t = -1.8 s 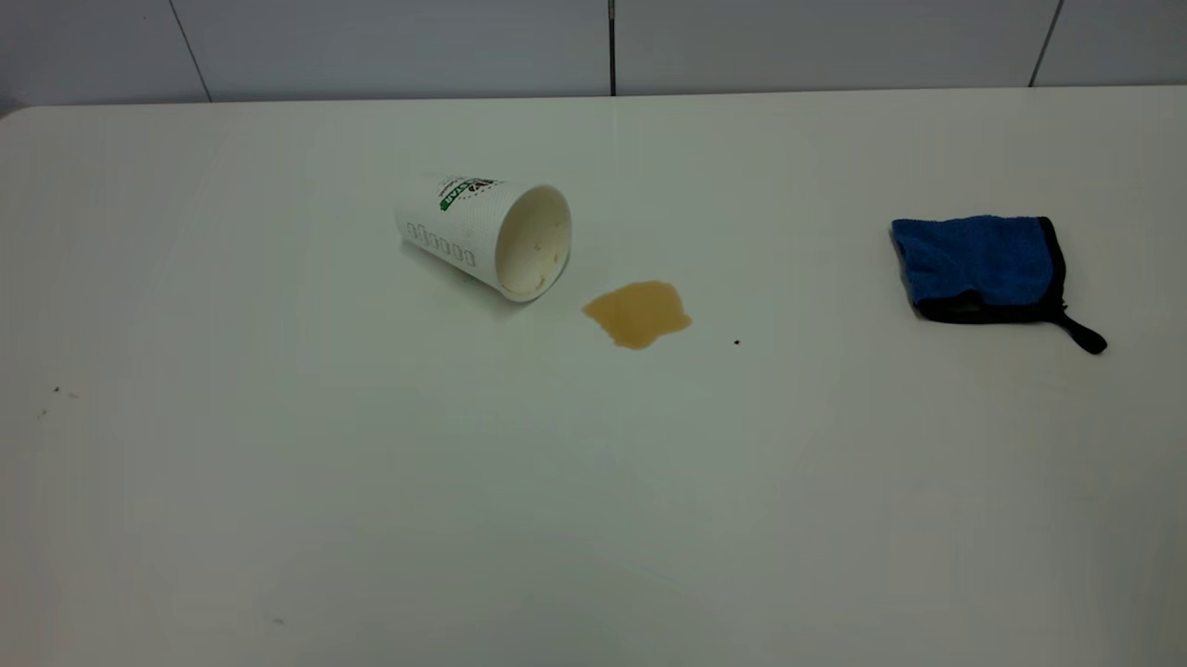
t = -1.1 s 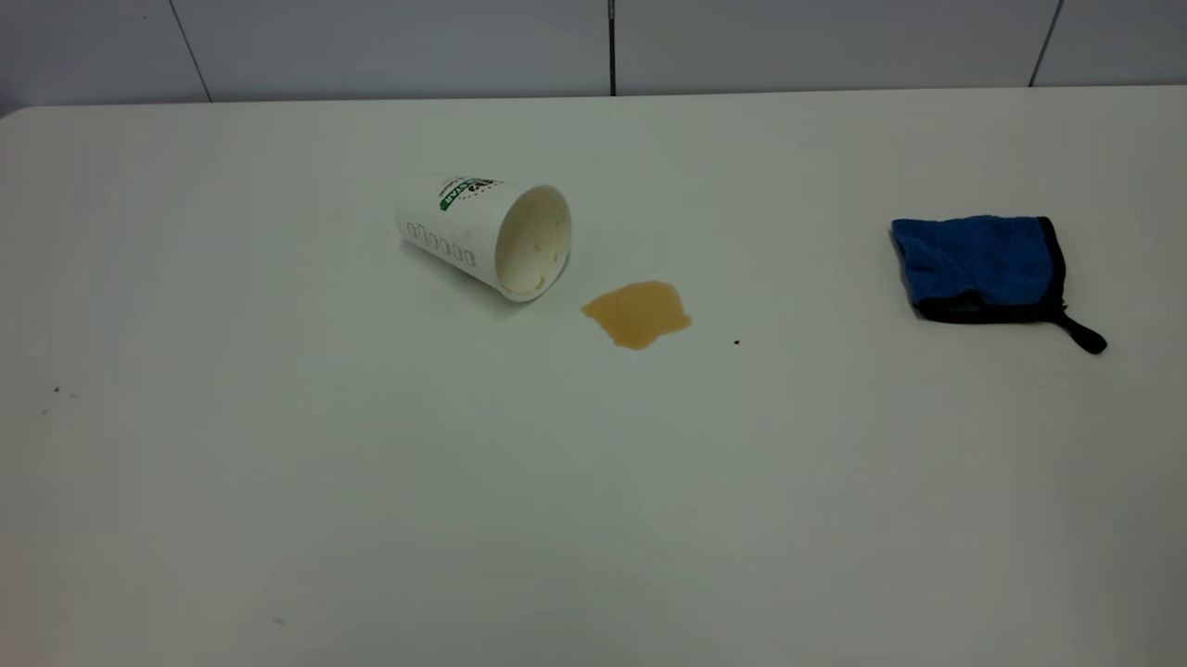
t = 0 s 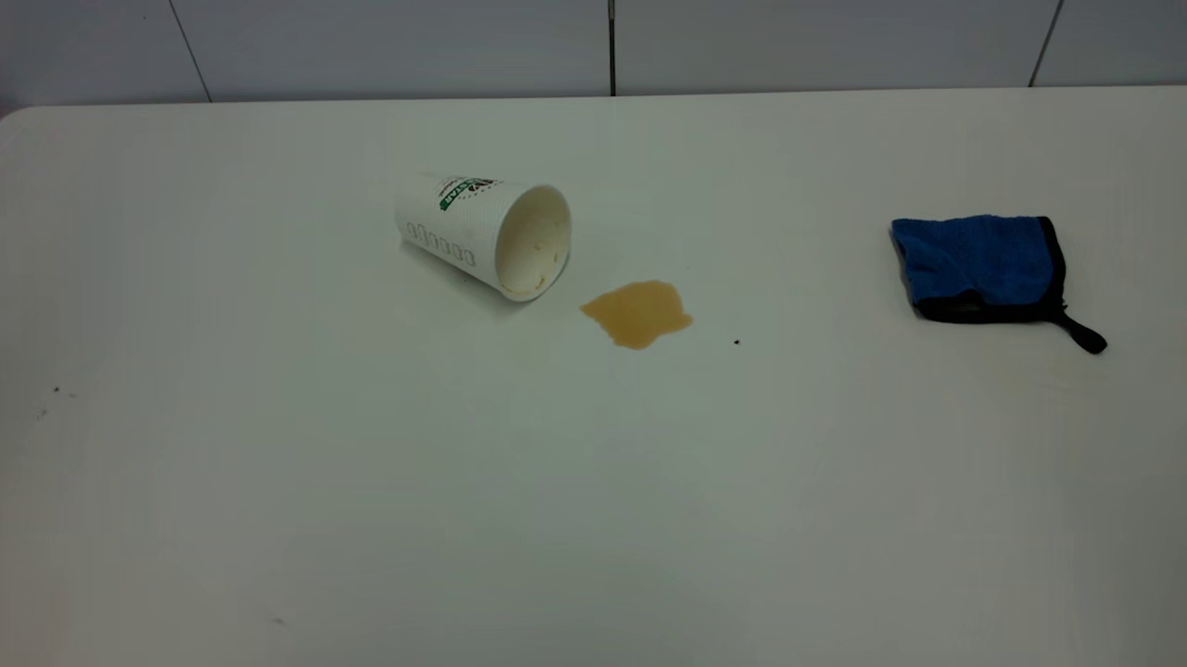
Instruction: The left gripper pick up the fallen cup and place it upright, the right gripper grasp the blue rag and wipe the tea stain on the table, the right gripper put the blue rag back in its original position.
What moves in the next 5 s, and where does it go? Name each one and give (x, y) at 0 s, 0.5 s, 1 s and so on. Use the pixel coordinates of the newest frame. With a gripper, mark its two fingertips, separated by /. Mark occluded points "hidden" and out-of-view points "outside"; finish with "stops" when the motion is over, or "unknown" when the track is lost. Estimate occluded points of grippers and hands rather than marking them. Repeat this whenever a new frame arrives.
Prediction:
white paper cup: (486, 237) (486, 237) (486, 237) (486, 237) (485, 237) (466, 227) (447, 218) (442, 221) (443, 219) (432, 217) (433, 179)
robot's left gripper: outside outside (130, 146)/(200, 190) (401, 140)/(450, 192) (485, 176)/(519, 229) (492, 138)/(515, 192) (469, 141)/(469, 141) (490, 147)/(500, 167) (462, 149)/(491, 212) (405, 158)/(435, 214) (410, 143)/(411, 145)

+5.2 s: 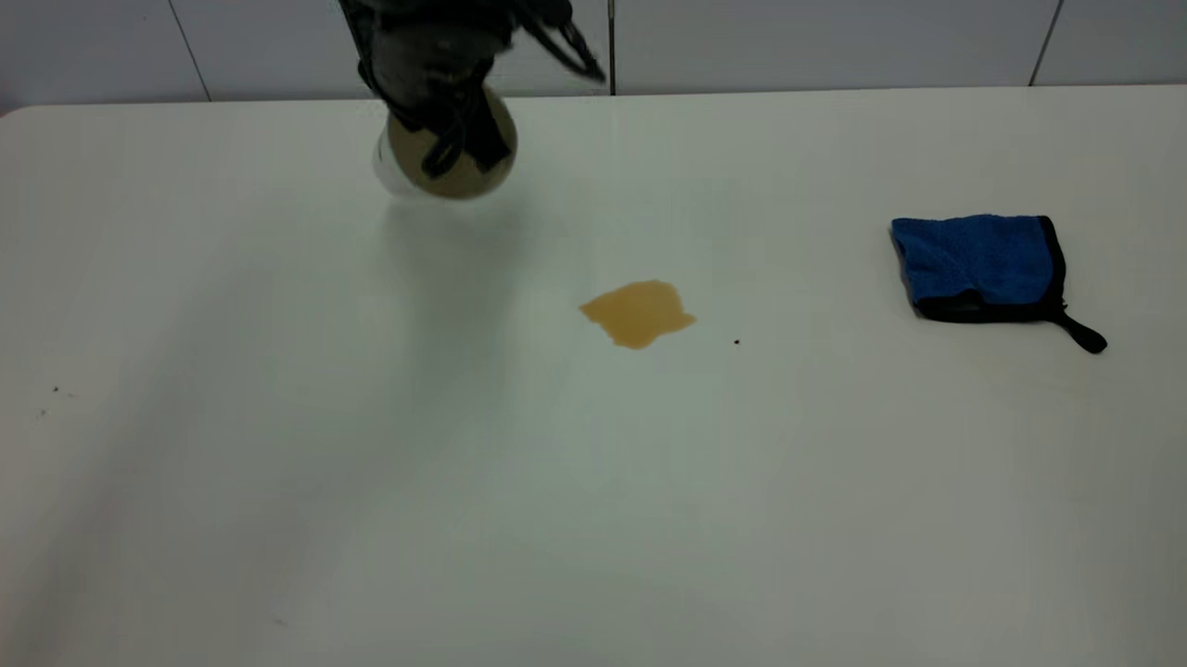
white paper cup: (445, 145) (427, 143) (445, 170) (444, 214) (443, 246) stops
robot's left gripper: (410, 101)/(411, 102) (374, 104)/(376, 104) (399, 157)/(400, 157) (401, 210)/(408, 210) (389, 232)/(417, 229) (381, 199)/(415, 196) (343, 50)/(380, 46) outside outside outside outside

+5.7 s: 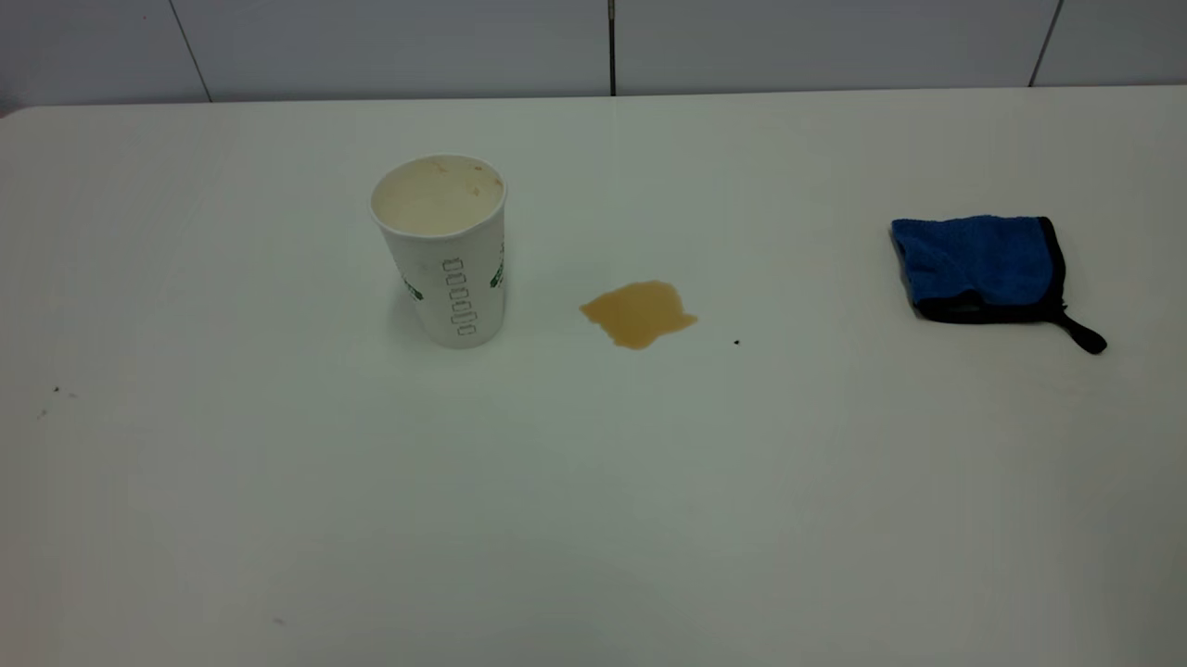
blue rag with black trim: (985, 271) (985, 271) (985, 271) (985, 271) (985, 271) (985, 271) (984, 271) (969, 273) (896, 275) (763, 287) (686, 315)
robot's right gripper: outside outside outside (1185, 42)/outside (979, 158)/(1060, 123) (919, 224)/(990, 198) (955, 260)/(1025, 240) (940, 276)/(977, 270) (891, 274)/(897, 273) (753, 279)/(758, 276) (676, 301)/(682, 298)

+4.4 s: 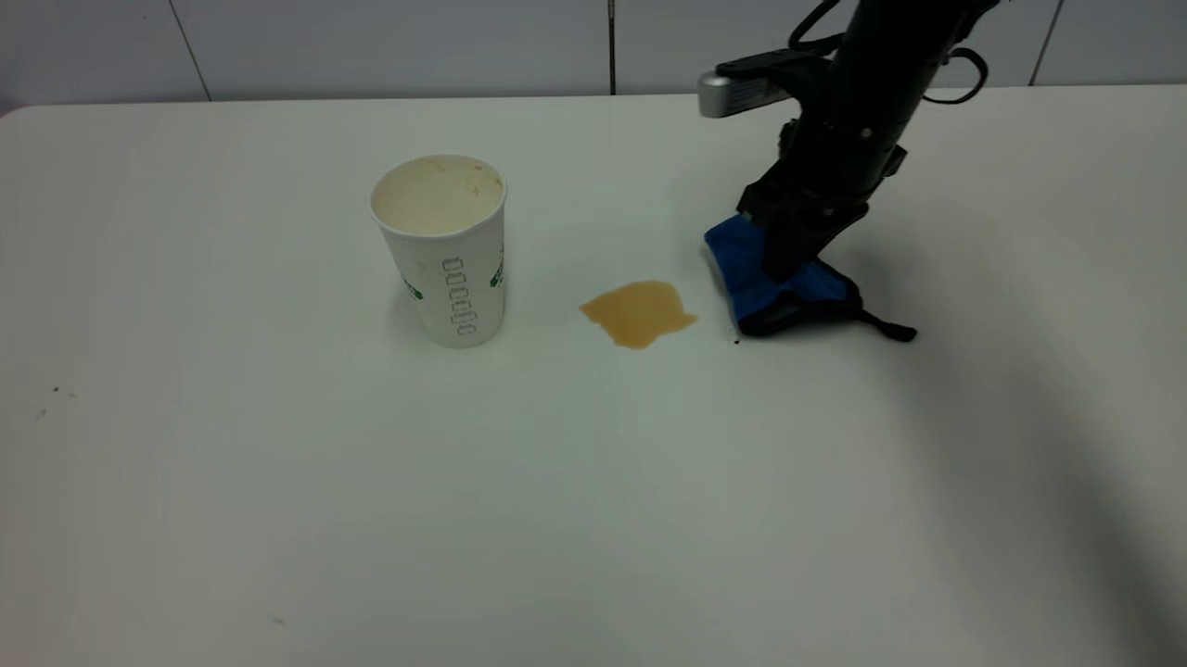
blue rag with black trim: (784, 278) (706, 310) (636, 328) (625, 293) (706, 284) (621, 334) (670, 289) (782, 274) (890, 284) (978, 283) (1009, 282)
robot's right gripper: (780, 267)/(785, 265) (699, 293)/(704, 291) (626, 314)/(631, 311) (609, 275)/(614, 273) (730, 272)/(736, 271) (610, 325)/(616, 323) (626, 279)/(632, 277) (755, 293)/(761, 292) (865, 289)/(872, 289) (995, 279)/(1004, 279) (982, 189)/(1061, 186)

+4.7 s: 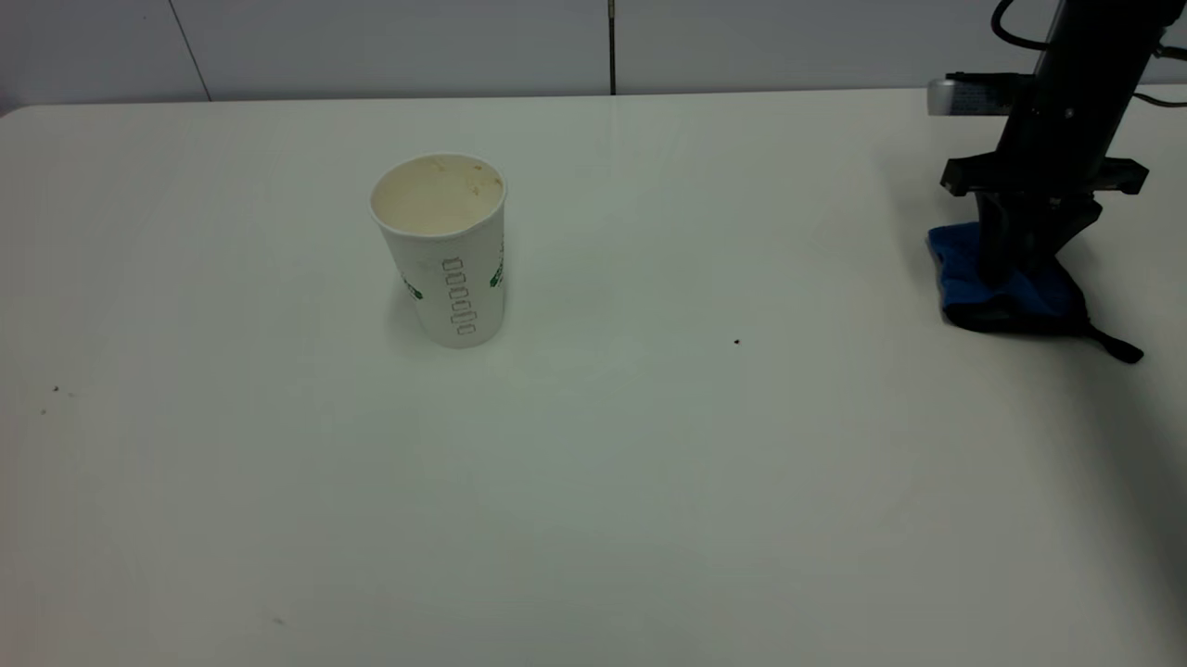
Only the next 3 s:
robot's right gripper: (990, 273)/(1021, 272) (1006, 102)/(1092, 99) outside outside outside outside outside

